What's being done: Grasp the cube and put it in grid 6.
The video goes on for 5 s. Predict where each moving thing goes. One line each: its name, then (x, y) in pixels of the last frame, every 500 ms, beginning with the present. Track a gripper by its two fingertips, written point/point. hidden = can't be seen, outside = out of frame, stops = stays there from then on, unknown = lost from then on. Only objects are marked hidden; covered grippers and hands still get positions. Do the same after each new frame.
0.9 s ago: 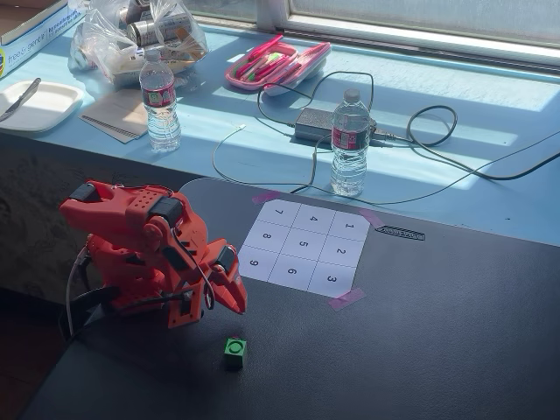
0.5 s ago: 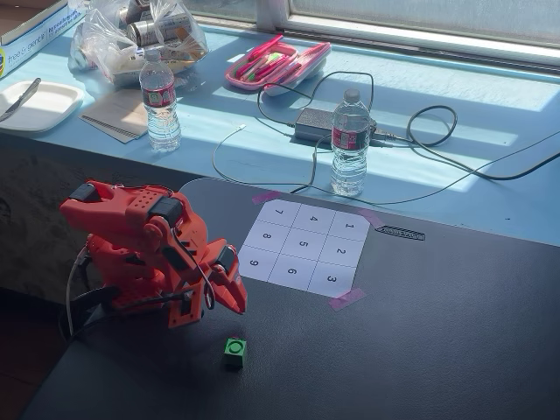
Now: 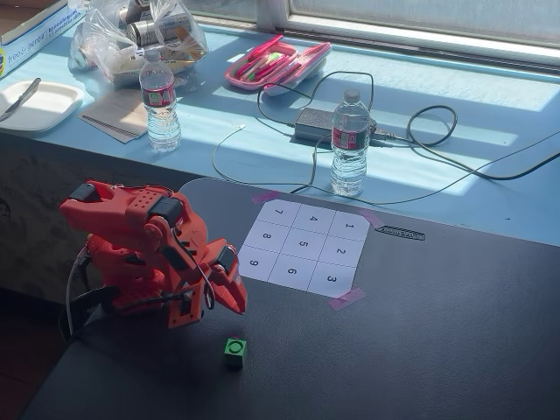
green cube: (235, 353) (235, 353) (235, 353) (235, 353) (235, 353) (235, 353) (235, 353) (225, 350) (251, 326) hidden hidden
gripper: (240, 314)/(240, 314) (240, 314)/(240, 314) (236, 315)/(236, 315) (230, 313)/(240, 315) (222, 330)/(237, 339) (219, 339)/(238, 354) (221, 345)/(242, 362) (219, 348)/(227, 355) (249, 325)/(258, 329) (282, 269)/(293, 271) (282, 261)/(293, 262)

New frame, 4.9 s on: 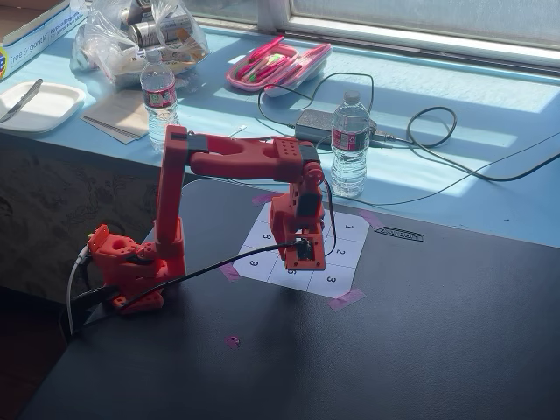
gripper: (282, 261)/(293, 262) (279, 265)/(293, 266) (288, 244)/(313, 245) (271, 279)/(271, 279) (261, 315)/(261, 315) (251, 309)/(251, 309) (246, 306)/(246, 306) stops

